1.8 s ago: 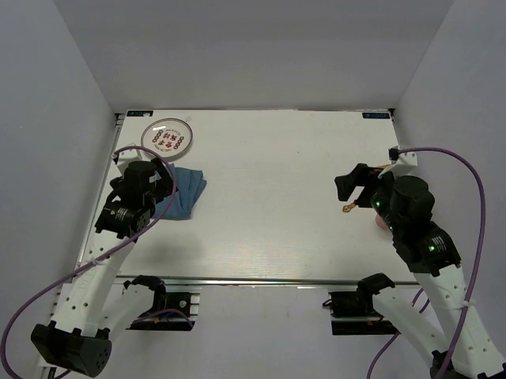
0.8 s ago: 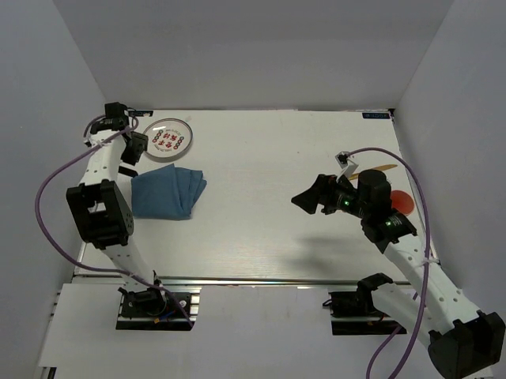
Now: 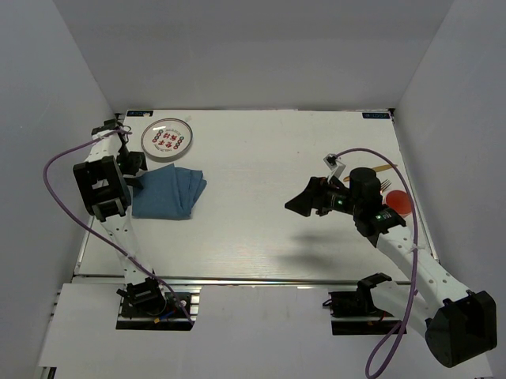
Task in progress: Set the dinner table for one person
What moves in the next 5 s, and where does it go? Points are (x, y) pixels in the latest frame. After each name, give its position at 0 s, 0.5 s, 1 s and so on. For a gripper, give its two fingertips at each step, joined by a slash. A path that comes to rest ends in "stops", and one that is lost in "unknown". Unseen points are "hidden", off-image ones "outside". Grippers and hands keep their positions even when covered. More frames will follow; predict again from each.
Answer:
blue cloth placemat: (167, 193) (167, 193) (196, 170) (223, 148) (236, 139) (242, 147) (245, 151) (244, 152) (246, 147) (246, 160) (244, 173)
robot's left gripper: (141, 188)/(145, 171) (142, 178)/(142, 178) (164, 120)/(164, 120) (214, 92)/(214, 92) (232, 75)/(232, 75) (248, 83)/(248, 83) (254, 94)/(254, 94) (251, 95)/(251, 95) (244, 91)/(244, 91) (238, 66)/(238, 66) (205, 156)/(205, 156)
robot's right gripper: (285, 204)/(299, 201) (286, 203)/(299, 201) (283, 192)/(299, 192) (288, 169)/(305, 171) (275, 179)/(285, 177) (257, 173)/(271, 169) (238, 171)/(258, 165) (232, 161)/(254, 157) (262, 150)/(262, 150) (264, 150)/(284, 152) (267, 201)/(284, 204)

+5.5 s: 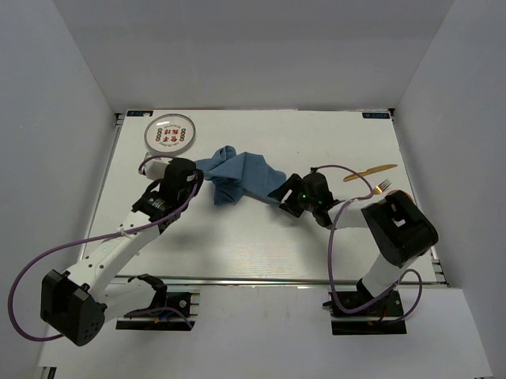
blue cloth placemat: (240, 174) (240, 171) (251, 154) (260, 162) (260, 159) (275, 107) (268, 130) (257, 176) (255, 189) stops
robot's left gripper: (200, 171)/(200, 171) (203, 160)/(203, 160) (212, 50)/(212, 50) (212, 179)/(212, 179) (210, 140)/(210, 140) (220, 54)/(220, 54) (208, 111)/(208, 111) (182, 194)/(197, 179) (207, 175)/(225, 161) (205, 190)/(223, 175) (206, 189)/(224, 176)
robot's right gripper: (270, 195)/(281, 205) (283, 184)/(283, 184) (316, 46)/(316, 46) (317, 174)/(317, 174) (323, 137)/(323, 137) (343, 53)/(343, 53) (338, 116)/(338, 116) (324, 171)/(335, 175) (287, 147)/(305, 153) (293, 156)/(312, 161) (297, 150)/(316, 154)

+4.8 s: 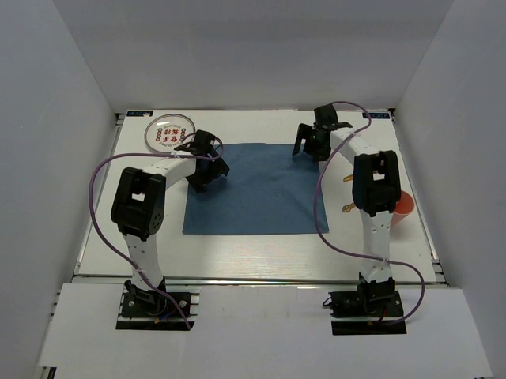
robot's left gripper: (205, 189)/(223, 175) (208, 189)/(227, 176) (210, 182)/(230, 170) (204, 171)/(226, 160) (204, 176)/(226, 165) (204, 176)/(226, 165) (204, 178)/(226, 168) (200, 178)/(222, 167) (175, 161)/(193, 143) (156, 159)/(163, 137) (156, 158)/(162, 138)
robot's right gripper: (294, 154)/(313, 160) (304, 138)/(319, 141) (311, 147)/(318, 150) (313, 148)/(316, 149) (317, 147)/(317, 147) (312, 137)/(312, 137) (308, 127)/(308, 127) (306, 128)/(322, 133) (305, 140)/(324, 144) (288, 182)/(298, 180) (285, 198)/(292, 189)

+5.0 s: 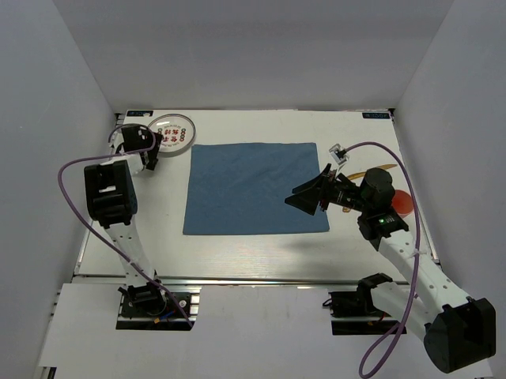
white plate with red pattern: (170, 133) (172, 133) (205, 152) (239, 172) (253, 184) (255, 186) stops
pink cup: (394, 209) (394, 209) (394, 209) (394, 209) (394, 209) (394, 209) (394, 209) (394, 209) (392, 209) (381, 181) (341, 157)
robot's left gripper: (156, 158)/(162, 138) (158, 151)/(158, 151) (151, 125)/(151, 125) (221, 165)/(221, 165) (228, 183)/(228, 183) (229, 190)/(236, 184) (213, 182)/(230, 170) (197, 190)/(217, 177) (196, 194)/(217, 182) (196, 195)/(216, 183) (193, 191)/(214, 178)
robot's right gripper: (285, 198)/(292, 189) (285, 197)/(293, 190) (295, 195)/(310, 194) (321, 179)/(341, 187) (315, 187)/(335, 191) (313, 188)/(332, 191) (338, 174)/(361, 187) (376, 172)/(397, 189) (376, 192)/(389, 203) (386, 183)/(386, 183) (312, 143)/(312, 143)

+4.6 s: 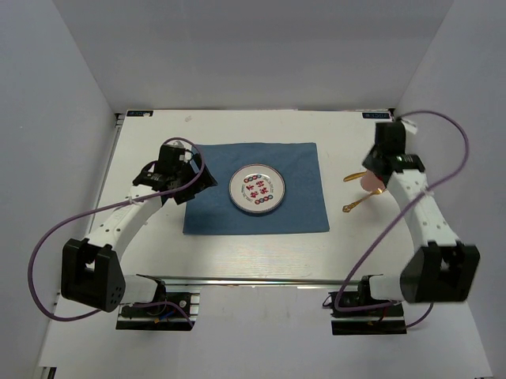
pink cup: (378, 174) (330, 152) (304, 142) stops
gold knife: (370, 172) (370, 172) (370, 172) (370, 172) (370, 172) (370, 172) (370, 172) (371, 173) (372, 174) (366, 172) (349, 176)
robot's left gripper: (195, 195)/(216, 183) (193, 191)/(214, 179) (192, 193)/(214, 182) (193, 194)/(214, 183) (186, 196)/(209, 186) (171, 196)/(196, 189) (168, 197)/(194, 191) (167, 197)/(193, 190) stops
robot's right gripper: (372, 163)/(372, 163) (300, 140)/(301, 140) (294, 139)/(294, 139) (280, 140)/(301, 139) (320, 102)/(344, 109) (351, 150)/(368, 166) (351, 167)/(362, 182) (355, 175)/(360, 183) (357, 180)/(358, 182) (355, 183)/(357, 184) (347, 178)/(349, 180)

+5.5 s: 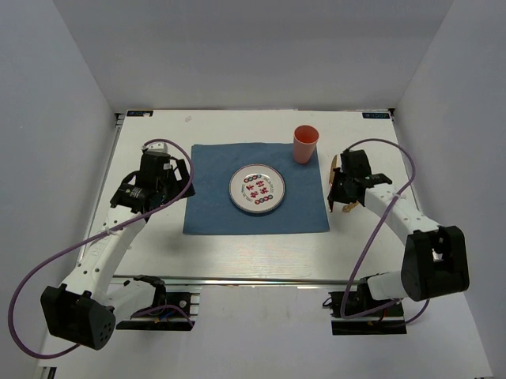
gold knife: (332, 184) (320, 195) (314, 197) stops
gold fork: (367, 197) (367, 197) (367, 197) (367, 197) (367, 197) (367, 197) (368, 198) (364, 196) (310, 181) (231, 184) (209, 190)
robot's left gripper: (164, 195)/(190, 188) (164, 195)/(191, 187) (164, 194)/(191, 187) (165, 195)/(191, 187) (165, 195)/(192, 187) (165, 195)/(191, 188) (165, 195)/(191, 188) (166, 194)/(192, 187) (151, 194)/(177, 183) (127, 200)/(152, 182) (126, 200)/(151, 182)
robot's right gripper: (331, 198)/(333, 198) (321, 209)/(323, 209) (315, 210)/(317, 210) (313, 210)/(315, 210) (302, 206)/(324, 208) (326, 184)/(348, 194) (362, 193)/(378, 209) (374, 201)/(374, 201) (318, 170)/(318, 170) (221, 182)/(221, 182) (206, 196)/(206, 196)

